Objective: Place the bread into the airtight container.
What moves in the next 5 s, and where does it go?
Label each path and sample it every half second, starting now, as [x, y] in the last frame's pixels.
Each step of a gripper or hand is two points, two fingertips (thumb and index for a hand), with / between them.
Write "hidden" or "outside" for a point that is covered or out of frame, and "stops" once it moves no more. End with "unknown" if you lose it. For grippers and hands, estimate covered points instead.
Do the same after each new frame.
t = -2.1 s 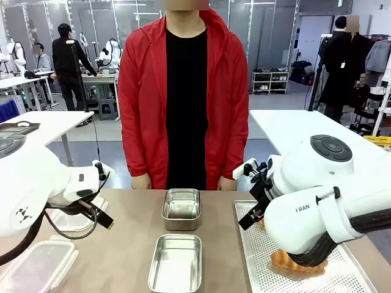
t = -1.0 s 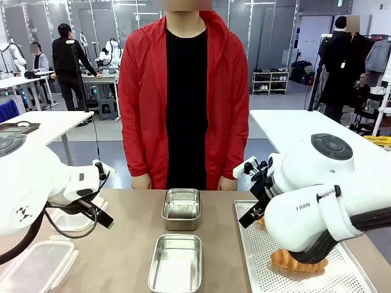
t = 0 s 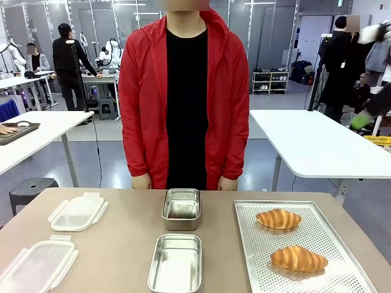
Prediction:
robot's right gripper: [384, 112]/[361, 122] outside outside outside outside [340, 127]/[346, 153] [309, 181]/[319, 209] [300, 205]/[308, 233] [296, 221]/[302, 247] [296, 230]/[301, 255] [294, 240]/[299, 264]

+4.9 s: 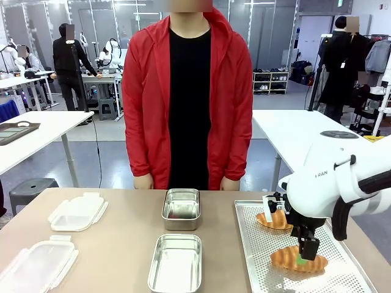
large golden croissant: [299, 259] [299, 259] [299, 258] [301, 254] [306, 233] [262, 209] [215, 208] [192, 208] [189, 216] [187, 234] [180, 248]
robot's right gripper: [295, 239]/[300, 263] [292, 244]/[297, 268] [293, 252]/[297, 268] [295, 252]/[297, 263] [302, 231]/[305, 241] [258, 200]/[259, 211] [198, 208]/[196, 219] [187, 205]/[183, 215] [187, 211]/[183, 221] [195, 231]/[184, 237] [189, 251]/[175, 253]

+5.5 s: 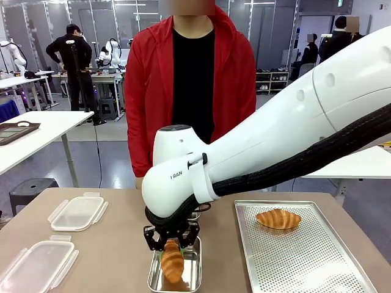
large golden croissant: [172, 261] [180, 270] stops
clear plastic snap-on lid: [38, 267] [38, 267] [38, 267] [38, 267] [38, 267] [38, 267] [38, 267] [38, 267] [108, 238] [176, 241] [175, 255]
hand on the left: [153, 192]/[148, 198] [155, 191]/[150, 197] [157, 190]/[152, 196] [163, 189]/[158, 195] [167, 186]/[162, 192] [167, 185]/[164, 191] [148, 183]/[144, 186] [91, 248]/[77, 251] [109, 219]/[94, 227] [149, 231]/[138, 241] [152, 245]/[140, 256]
hand on the right: [224, 193]/[229, 199] [225, 193]/[229, 199] [227, 192]/[231, 198] [232, 192]/[236, 198] [235, 191]/[239, 197] [236, 190]/[241, 196] [210, 175]/[204, 182] [212, 211]/[206, 219] [205, 221]/[202, 240] [204, 236]/[215, 243] [204, 251]/[214, 260]
robot's right gripper: [184, 256]/[159, 259] [188, 255]/[158, 258] [190, 254]/[159, 258] [190, 254]/[159, 258] [190, 254]/[159, 258] [206, 222]/[174, 223] [277, 173]/[245, 178] [389, 140]/[361, 144] outside stops

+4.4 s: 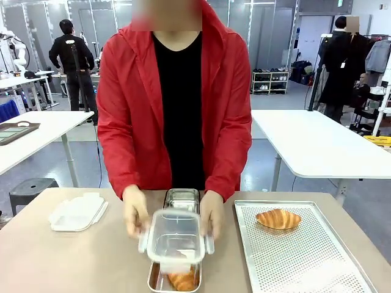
clear plastic snap-on lid: [176, 238] [176, 253] [175, 261] stops
hand on the left: [148, 228]/[137, 237] [152, 242]/[139, 253] [153, 251]/[142, 262] [154, 252]/[148, 264] [164, 271]/[162, 287] [170, 289]/[161, 292] [135, 236]/[128, 247] [134, 185]/[130, 189] [149, 179]/[147, 184] [146, 181]/[143, 187] [142, 184]/[138, 189]
hand on the right: [203, 233]/[215, 240] [204, 248]/[214, 256] [203, 256]/[211, 267] [199, 254]/[205, 264] [180, 234]/[183, 255] [177, 234]/[176, 253] [243, 184]/[247, 200] [233, 176]/[232, 183] [224, 184]/[225, 190] [219, 185]/[220, 191] [213, 187]/[216, 192]
robot's right gripper: outside outside outside outside outside outside outside outside [390, 110]/[372, 118] [340, 127]/[329, 138] [308, 142]/[305, 155]

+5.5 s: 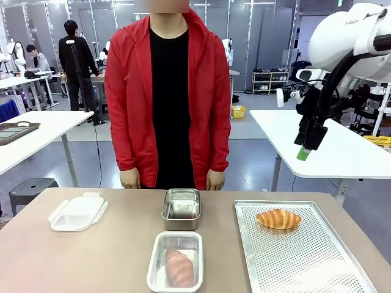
small golden croissant: [279, 219] [279, 219] [279, 219] [279, 219] [279, 219] [279, 219] [279, 219] [278, 218] [278, 217] [279, 209] [275, 188]
hand on the left: [139, 187]/[134, 192] [145, 187]/[142, 193] stops
hand on the right: [208, 188]/[211, 193] [211, 189]/[215, 194] [218, 189]/[222, 195] [217, 189]/[221, 195] [216, 189]/[220, 195] stops
robot's right gripper: [298, 145]/[300, 159] [300, 144]/[302, 159] [290, 164]/[294, 181] [282, 184]/[286, 202] [279, 194]/[283, 212] [278, 200]/[282, 217] [277, 206]/[280, 222] [276, 213]/[279, 229] [279, 217]/[280, 227] [279, 211]/[280, 216] [279, 190]/[278, 194]

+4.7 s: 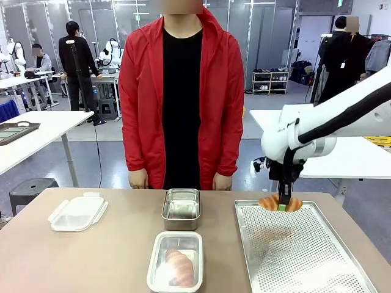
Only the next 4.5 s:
small golden croissant: [280, 203] [271, 177] [230, 175] [201, 175] [192, 179] [188, 181] [187, 184] [184, 190] [180, 199] [180, 204]
robot's right gripper: [281, 206]/[281, 210] [272, 182]/[271, 185] [231, 176]/[229, 180] [196, 181]/[192, 185] [191, 184]/[187, 187] [190, 184]/[187, 187] [190, 187]/[185, 189] [186, 191]/[178, 191] [183, 202]/[174, 202] [191, 203]/[170, 201]

